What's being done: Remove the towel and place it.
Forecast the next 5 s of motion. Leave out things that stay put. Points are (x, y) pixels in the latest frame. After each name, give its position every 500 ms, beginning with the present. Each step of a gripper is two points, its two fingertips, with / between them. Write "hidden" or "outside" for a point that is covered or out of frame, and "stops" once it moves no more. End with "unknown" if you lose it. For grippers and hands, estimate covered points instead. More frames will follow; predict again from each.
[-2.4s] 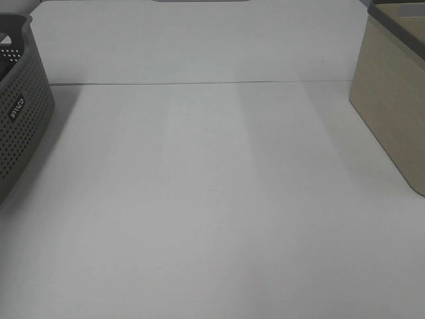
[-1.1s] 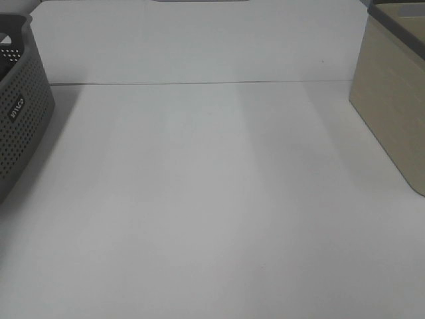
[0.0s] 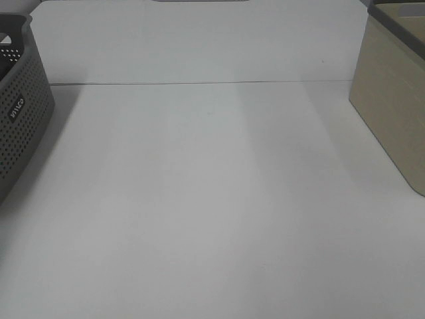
dark navy towel: (3, 69) (3, 69) (7, 61) (31, 36) (88, 58) (116, 66) (120, 65) (121, 64) (128, 56) (140, 34) (103, 48)
right gripper: outside outside outside outside (321, 117)/(341, 89) (249, 70)/(265, 45) (193, 78)/(218, 48) (185, 89)/(205, 66) (193, 81)/(197, 75) outside outside

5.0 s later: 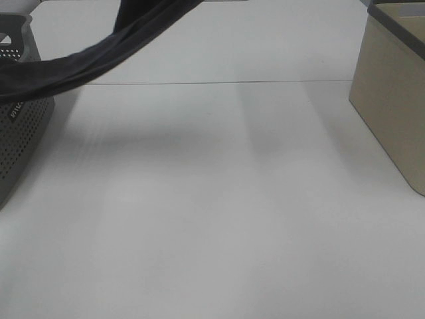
dark navy towel: (103, 48) (232, 59) (233, 57) (205, 50) (197, 49) (199, 48) (204, 49) (206, 51) (204, 51) (202, 51) (199, 52)

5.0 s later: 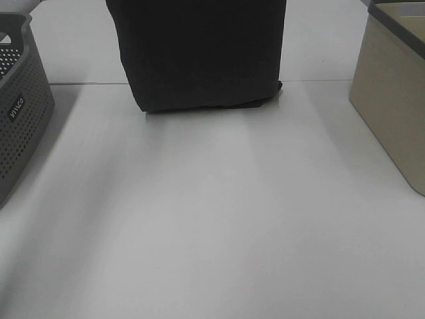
dark navy towel: (199, 52) (201, 57) (205, 70) (212, 101) (217, 154) (222, 229) (221, 232) (222, 233) (233, 171) (214, 101) (208, 69)
left gripper: outside outside outside outside (31, 159)/(38, 149) (56, 316)/(65, 308) outside outside (106, 100)/(116, 92) outside outside

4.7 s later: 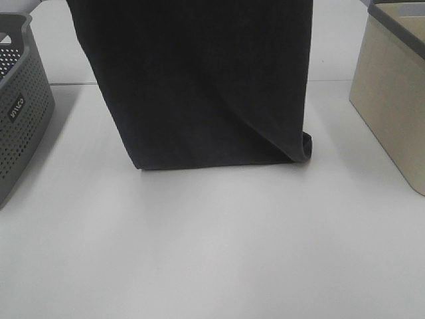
dark navy towel: (203, 80) (210, 63) (218, 46) (207, 46) (201, 49) (208, 50) (209, 50) (206, 49) (203, 49) (203, 57) (205, 86)

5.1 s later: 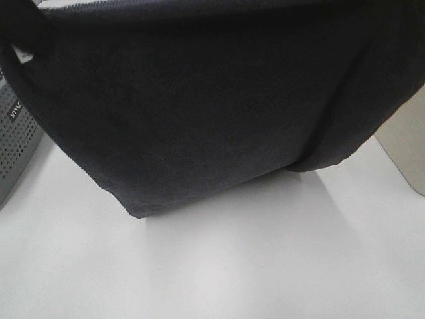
dark navy towel: (206, 94) (213, 162) (222, 216) (225, 231) stops
left gripper: (40, 48)/(48, 39) outside (32, 249)/(40, 238) outside outside outside outside outside outside (117, 290)/(174, 295) (89, 177)/(139, 178)
right gripper: outside outside outside outside outside outside outside outside outside (343, 261)/(387, 267) (320, 154)/(365, 163)

